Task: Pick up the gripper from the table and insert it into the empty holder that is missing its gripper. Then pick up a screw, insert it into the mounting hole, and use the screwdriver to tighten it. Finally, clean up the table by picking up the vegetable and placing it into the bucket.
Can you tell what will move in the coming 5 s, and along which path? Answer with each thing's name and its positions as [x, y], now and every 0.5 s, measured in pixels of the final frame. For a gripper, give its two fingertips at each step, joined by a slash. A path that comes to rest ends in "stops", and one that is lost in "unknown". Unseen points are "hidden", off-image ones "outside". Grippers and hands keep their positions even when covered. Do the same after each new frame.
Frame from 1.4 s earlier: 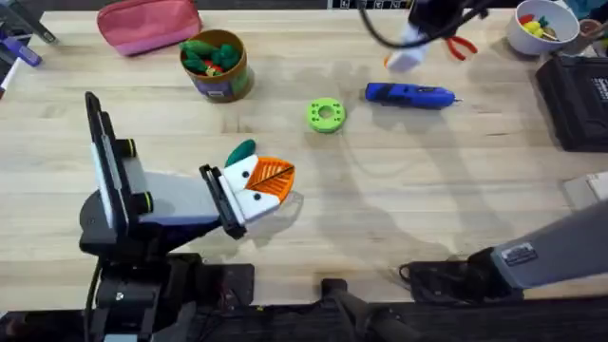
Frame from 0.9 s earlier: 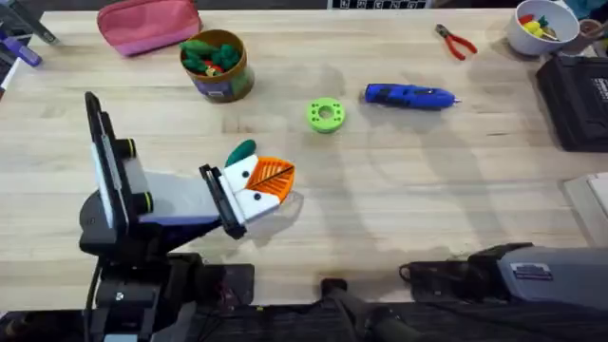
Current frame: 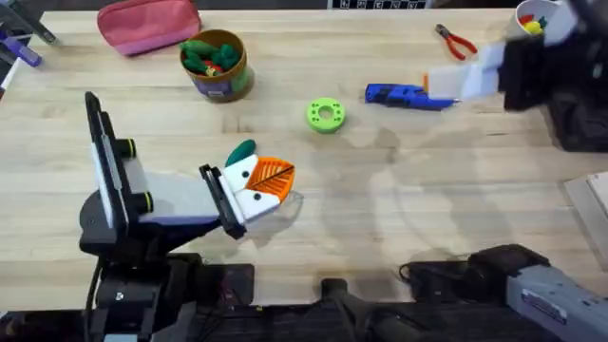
dark green toy cucumber: [240, 156] [240, 156] [240, 156] [240, 156] [240, 156] [240, 156] [240, 156] [240, 156] [241, 156] [243, 156] [238, 87]
left gripper: [293, 165]/[295, 168] [284, 149]/[305, 186] [260, 128]/[298, 173] [215, 109]/[270, 140] [192, 109]/[252, 131] [206, 126]/[258, 151] [215, 142]/[261, 168] [217, 154]/[259, 176] [224, 157]/[256, 175] [234, 161]/[249, 169] [230, 91]/[247, 98]
right gripper: [425, 82]/[425, 85] [428, 97]/[428, 100] [429, 103]/[429, 106] stops

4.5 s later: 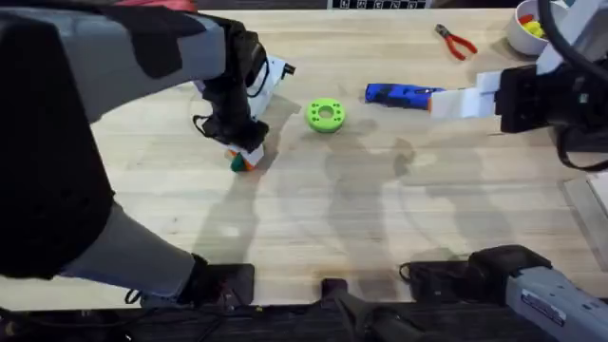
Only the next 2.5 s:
dark green toy cucumber: [243, 156] [238, 87] [181, 24] [212, 50] [219, 59] [219, 59]
left gripper: [234, 161]/[249, 169] [230, 91]/[247, 98] [174, 28]/[192, 33] [203, 54]/[220, 59] [185, 46]/[233, 58] [179, 39]/[232, 53]

